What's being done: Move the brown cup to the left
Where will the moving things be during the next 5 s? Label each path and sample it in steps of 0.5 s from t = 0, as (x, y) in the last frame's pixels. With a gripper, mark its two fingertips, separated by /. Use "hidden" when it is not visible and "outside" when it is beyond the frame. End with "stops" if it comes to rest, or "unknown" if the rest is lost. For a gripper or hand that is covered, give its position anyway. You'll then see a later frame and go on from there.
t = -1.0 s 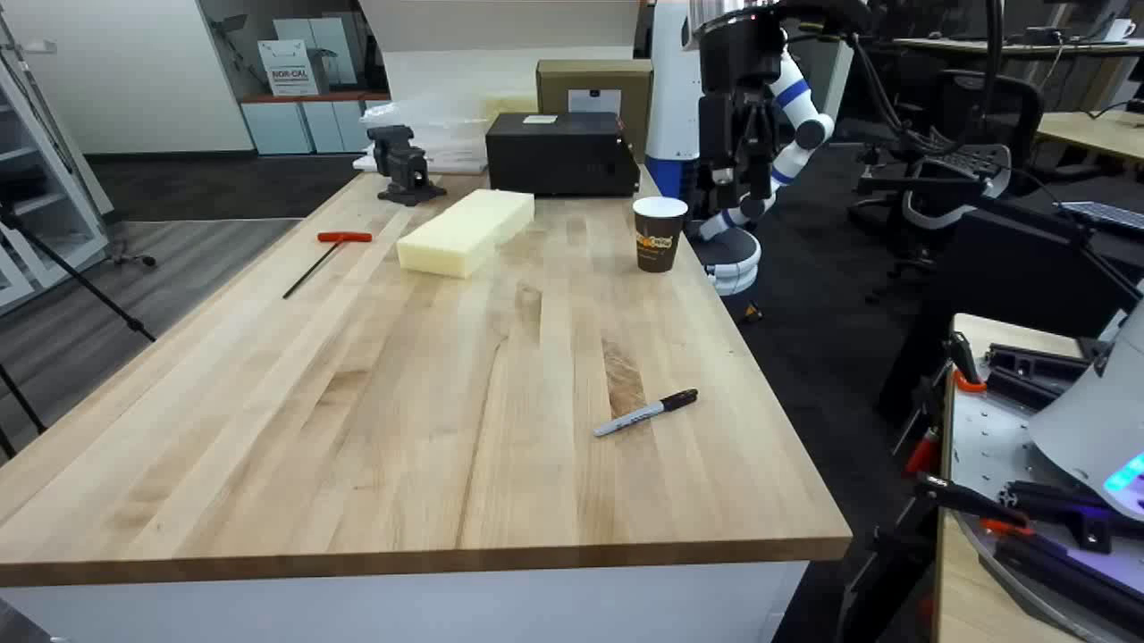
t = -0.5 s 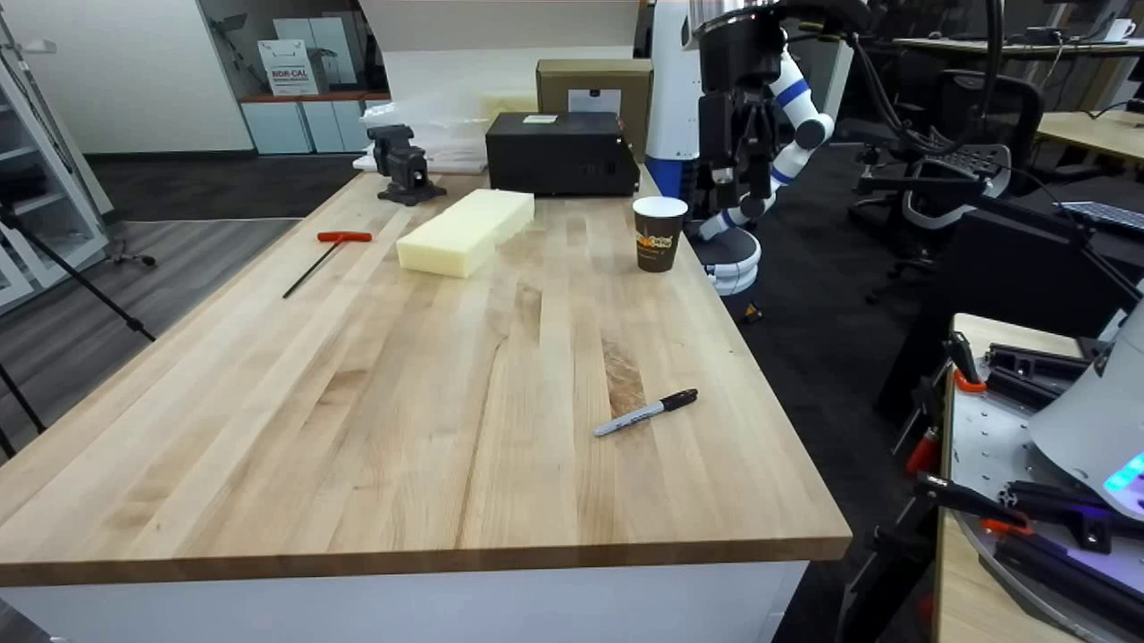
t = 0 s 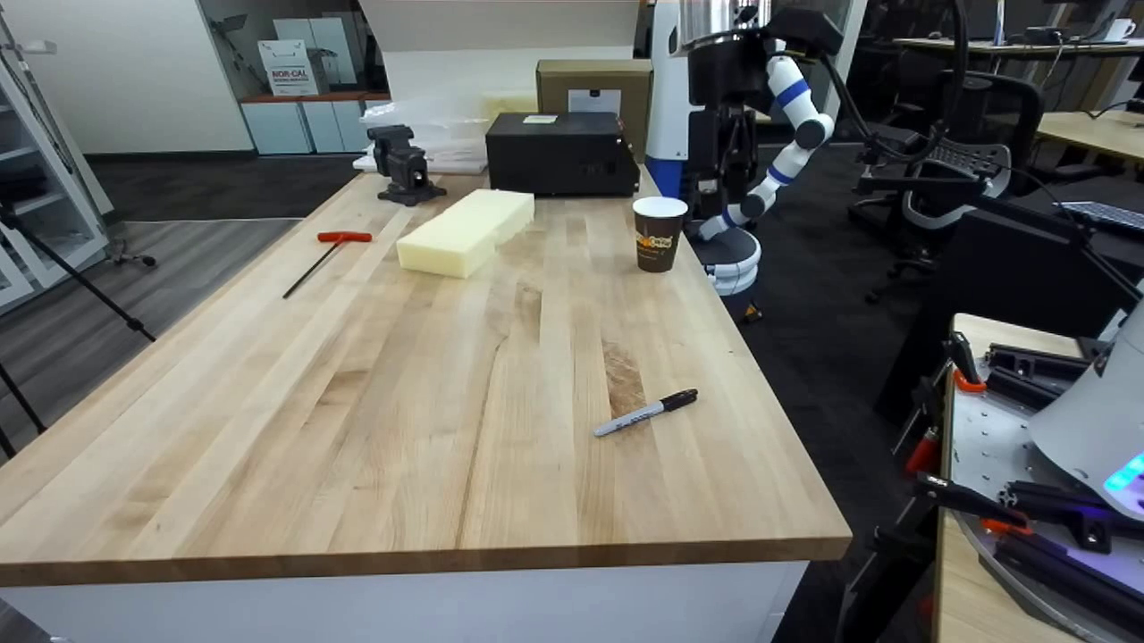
brown paper cup: (658, 234) (658, 234) (658, 234) (658, 234) (661, 234) (661, 234) (656, 238) (632, 256) (610, 276) (590, 299) (571, 322)
black robot gripper: (706, 216)/(737, 204) (678, 231)/(705, 214) (651, 221)/(672, 205) (650, 226)/(672, 209) (649, 236)/(663, 216) (649, 238)/(660, 220) (648, 235)/(653, 225) (629, 246)/(632, 238) (612, 260)/(613, 255) (600, 285)/(600, 279) (589, 310)/(586, 303)

